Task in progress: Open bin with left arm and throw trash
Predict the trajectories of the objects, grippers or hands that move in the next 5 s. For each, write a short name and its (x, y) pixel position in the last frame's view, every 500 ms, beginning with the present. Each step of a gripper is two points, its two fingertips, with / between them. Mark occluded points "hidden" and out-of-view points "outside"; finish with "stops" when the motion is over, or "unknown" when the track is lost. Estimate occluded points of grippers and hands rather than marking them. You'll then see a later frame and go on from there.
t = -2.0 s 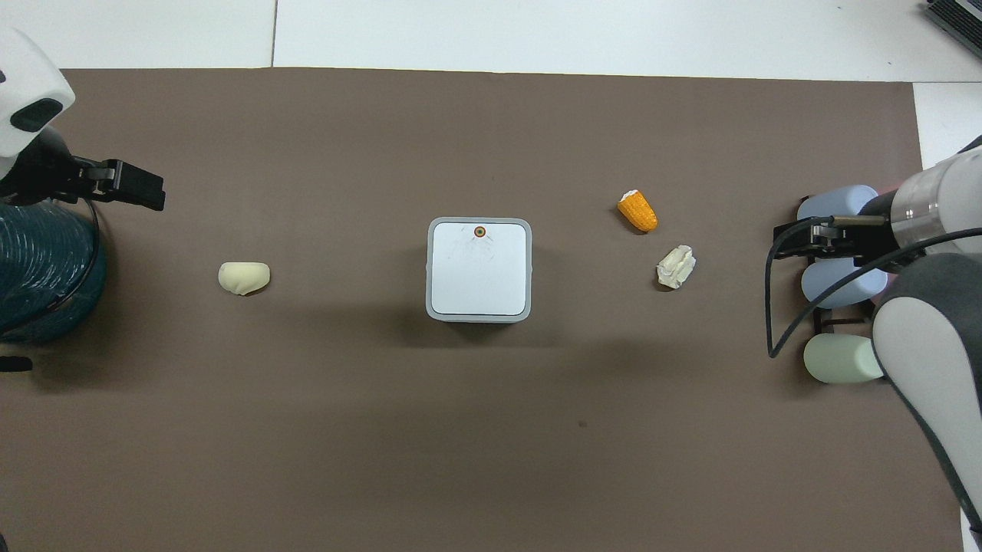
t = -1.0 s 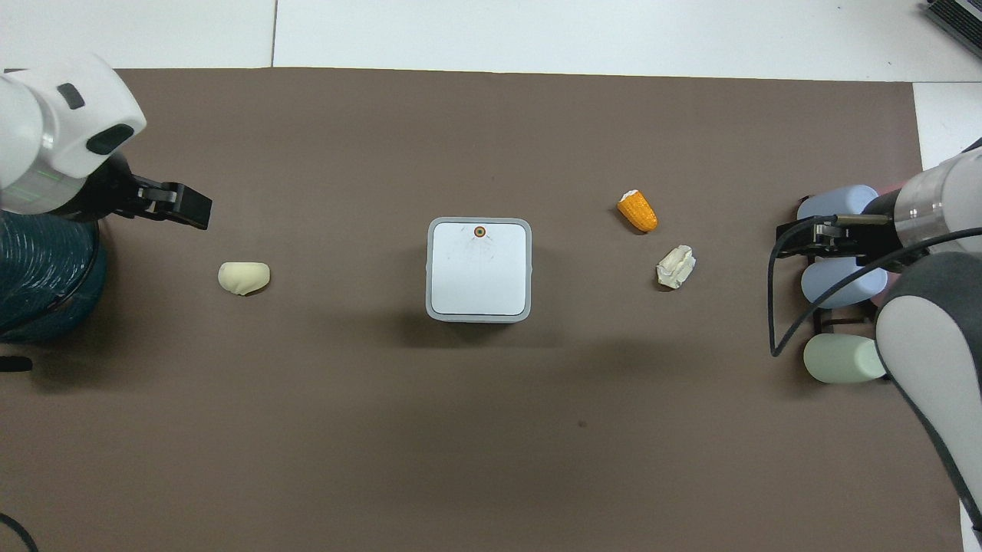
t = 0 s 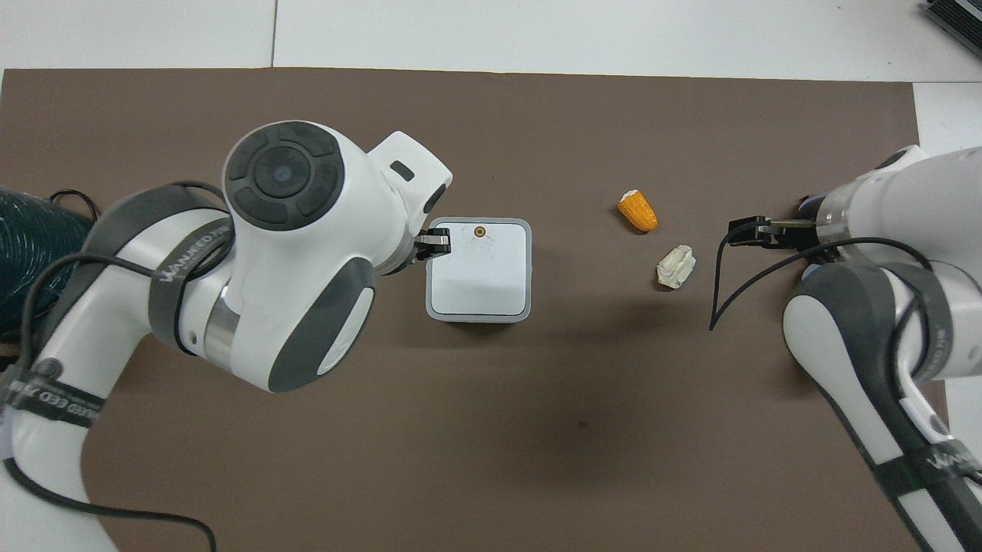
white bin lid: (479, 270) (479, 270) (479, 270) (479, 270) (479, 274) (479, 304) stops
crumpled white paper ball: (675, 267) (675, 267) (675, 267) (675, 267) (678, 253) (687, 231) (632, 211) (544, 206) (519, 216) (491, 244) (482, 285)
robot's left gripper: (409, 253)/(408, 253) (463, 245)/(462, 245) (482, 251)/(482, 251) (483, 250)/(482, 251) (446, 242)/(445, 242) (331, 207)/(330, 207) (263, 188)/(231, 186) (263, 219)/(204, 213) (268, 260)/(213, 255) (264, 273)/(222, 270) (250, 261)/(238, 260)
robot's right gripper: (799, 244)/(735, 238) (731, 236)/(676, 234) (712, 259)/(660, 255) (697, 270)/(658, 265) (680, 261)/(678, 260) (688, 238)/(686, 237) (632, 222)/(629, 221) (539, 216)/(537, 215) (517, 226)/(515, 225) (491, 251)/(485, 248) (522, 272)/(472, 249)

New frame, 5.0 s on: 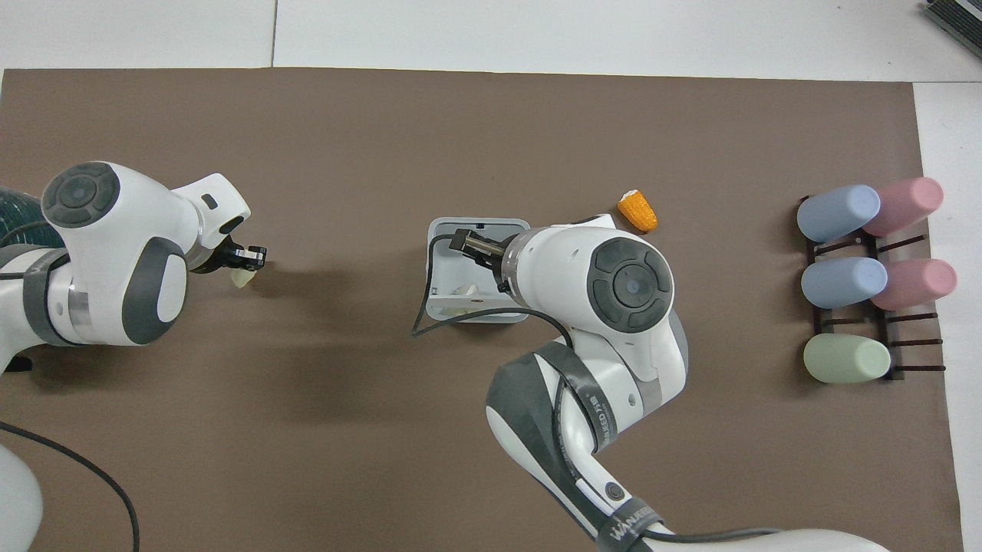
cream-colored lump: (241, 267) (280, 235) (438, 250) (486, 265) (483, 270) (462, 272) stops
orange corn piece: (637, 210) hidden (637, 210) (637, 210) (632, 207) (604, 210) (547, 218) (500, 242) hidden (502, 268) (502, 268)
robot's left gripper: (250, 263)/(238, 262) (296, 230)/(285, 229) (444, 240)/(433, 241) (493, 251)/(481, 253) (494, 236)/(433, 247) (377, 204)/(307, 210) (195, 196)/(126, 185) (93, 214)/(12, 198) (110, 221)/(30, 207) (111, 211)/(31, 196) (110, 211)/(29, 196)
robot's right gripper: (517, 271)/(470, 249) (636, 228)/(577, 220) (680, 207)/(627, 220) (667, 202)/(621, 219) (648, 203)/(630, 209) (621, 203)/(600, 205) (558, 218)/(536, 217) (518, 237)/(495, 236) (515, 254)/(466, 254) (556, 244)/(496, 241) (679, 244)/(616, 237)

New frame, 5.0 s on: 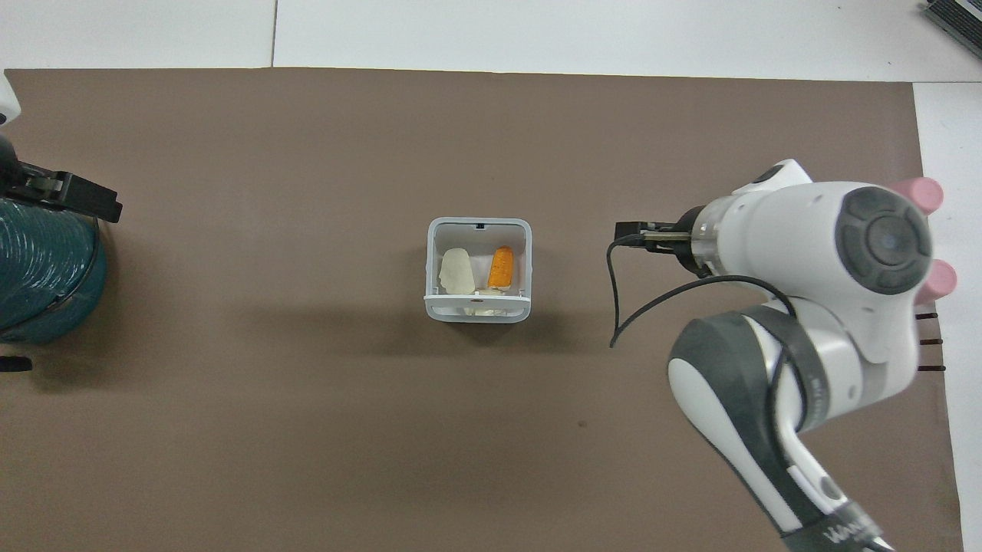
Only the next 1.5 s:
robot's right gripper: (693, 244)/(630, 237) (818, 239)/(748, 226) (895, 238)/(818, 225) (896, 243)/(817, 233)

